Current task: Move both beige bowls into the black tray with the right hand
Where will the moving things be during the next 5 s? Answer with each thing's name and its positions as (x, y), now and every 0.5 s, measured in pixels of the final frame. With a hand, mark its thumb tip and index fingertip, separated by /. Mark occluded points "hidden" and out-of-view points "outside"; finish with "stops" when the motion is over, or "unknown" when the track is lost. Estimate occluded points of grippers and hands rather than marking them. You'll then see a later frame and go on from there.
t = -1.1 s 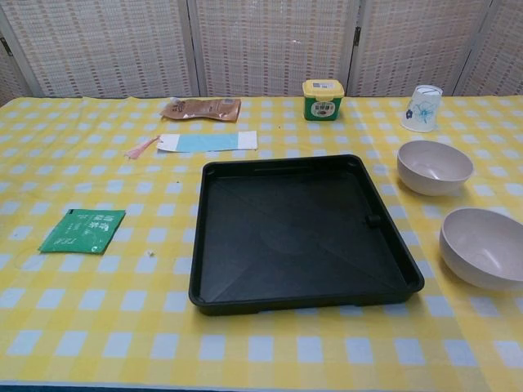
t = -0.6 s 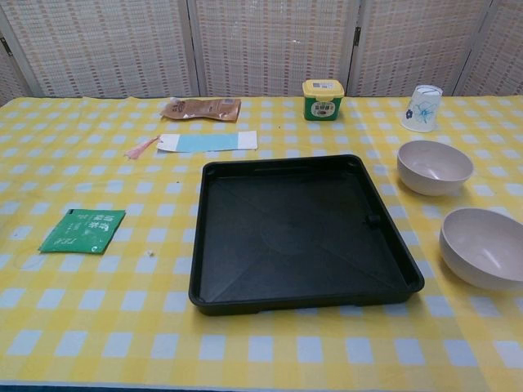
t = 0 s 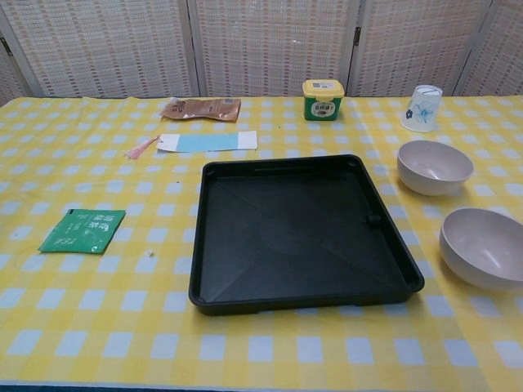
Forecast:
beige bowl: (489, 248) (489, 248) (487, 244) (473, 212) (389, 199) (322, 204) (311, 205) stops
beige bowl: (435, 167) (435, 167) (435, 167) (435, 167) (435, 167) (435, 167) (435, 167) (435, 167) (435, 167) (436, 168) (427, 147)
right robot hand: outside (521, 292)/(521, 272) (521, 288)/(521, 270) (509, 252)/(509, 240) (421, 225)/(419, 216) (356, 229)/(325, 194) (401, 214)/(358, 166) (491, 183)/(457, 143) (473, 187)/(453, 168) (454, 191)/(451, 180) (448, 173)/(446, 162)

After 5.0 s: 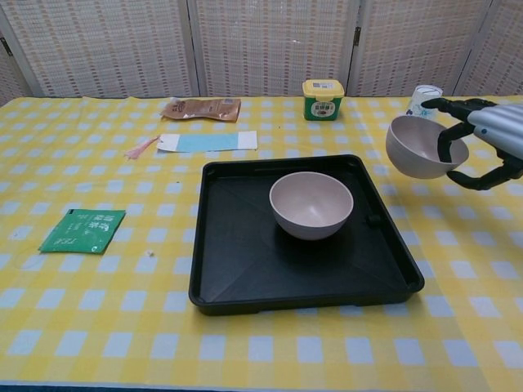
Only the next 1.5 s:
beige bowl: (427, 147) (355, 150) (322, 175) (316, 188)
right robot hand: (448, 173)/(446, 162) (384, 176)/(380, 165) (352, 199)/(346, 189) (345, 213)/(341, 203)

